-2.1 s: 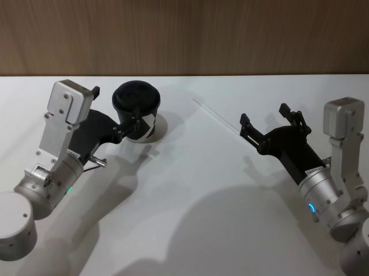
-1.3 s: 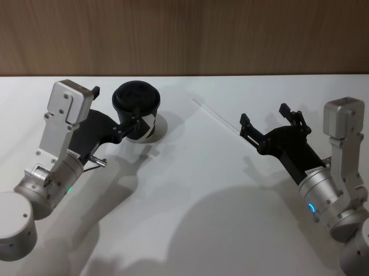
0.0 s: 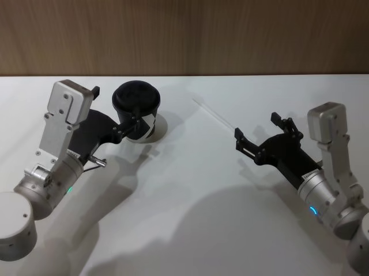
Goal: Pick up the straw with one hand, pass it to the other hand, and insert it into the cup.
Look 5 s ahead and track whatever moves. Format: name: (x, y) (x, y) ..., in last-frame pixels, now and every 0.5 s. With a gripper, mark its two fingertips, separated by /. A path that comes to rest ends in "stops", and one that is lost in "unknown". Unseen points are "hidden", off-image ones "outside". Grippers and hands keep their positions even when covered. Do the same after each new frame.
white straw: (227, 122) (227, 122) (227, 122) (227, 122) (227, 122) (227, 122) (227, 122) (227, 122) (227, 122) (226, 124) (219, 110)
robot's right gripper: (238, 131)/(273, 115) (240, 128)/(273, 111) (243, 125)/(275, 107) (241, 130)/(270, 112) (239, 135)/(267, 116) (236, 140)/(263, 122) (235, 144)/(261, 126) (235, 144)/(259, 128) (240, 141)/(252, 133) (246, 143)/(248, 141) (247, 140)/(248, 140)

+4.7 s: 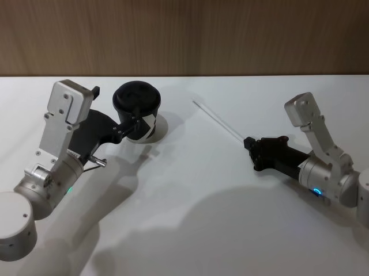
white straw: (225, 125) (215, 100) (205, 76) (195, 51) (176, 47) (167, 45) (168, 42) (170, 41) stops
robot's left gripper: (98, 88)/(136, 108) (98, 88)/(136, 108) (98, 88)/(136, 108) (98, 88)/(136, 108) (98, 88)/(136, 108) (98, 88)/(136, 108) (99, 88)/(137, 109) (107, 90)/(144, 110) (109, 83)/(147, 102) (107, 70)/(143, 85) (109, 53)/(140, 61)
robot's right gripper: (246, 143)/(248, 142) (247, 132)/(249, 131) (244, 102)/(245, 101) (222, 87)/(223, 86) (203, 81)/(204, 80) (192, 79)/(193, 78) (195, 74)/(196, 73) (196, 72)/(197, 71) stops

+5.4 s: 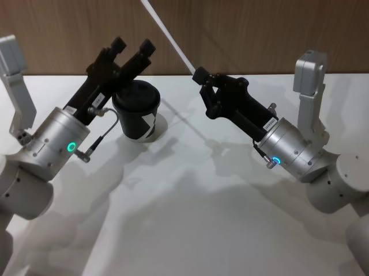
white straw: (171, 40) (171, 40) (171, 40) (171, 40) (171, 40) (170, 43) (170, 46) (168, 45) (158, 41) (146, 37) (139, 37)
robot's left gripper: (122, 39)/(150, 42) (130, 27)/(155, 25) (141, 23)/(164, 19) (153, 19)/(175, 15) (166, 13)/(179, 11) (171, 12)/(175, 11) (171, 12)/(172, 12) (170, 13)/(171, 13) (168, 6)/(169, 6) outside outside
robot's right gripper: (196, 71)/(198, 71) (196, 71)/(198, 71) (196, 71)/(198, 71) (196, 71)/(198, 71) (196, 71)/(198, 71) (196, 71)/(198, 71) (195, 72)/(198, 69) (187, 75)/(202, 63) (180, 80)/(209, 60) stops

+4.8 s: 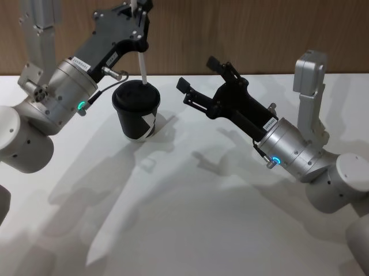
white straw: (139, 36) (140, 39) (138, 38) (136, 37) (135, 37) (137, 38) (138, 40) (142, 46) (145, 57) (148, 77) (148, 78)
robot's left gripper: outside (147, 3)/(149, 3) (143, 1)/(144, 1) outside (142, 2)/(144, 3) (144, 5)/(145, 6) (146, 7)/(147, 8) (150, 14)/(151, 14) (153, 26)/(157, 27) (146, 29)/(165, 38) (126, 39)/(163, 59)

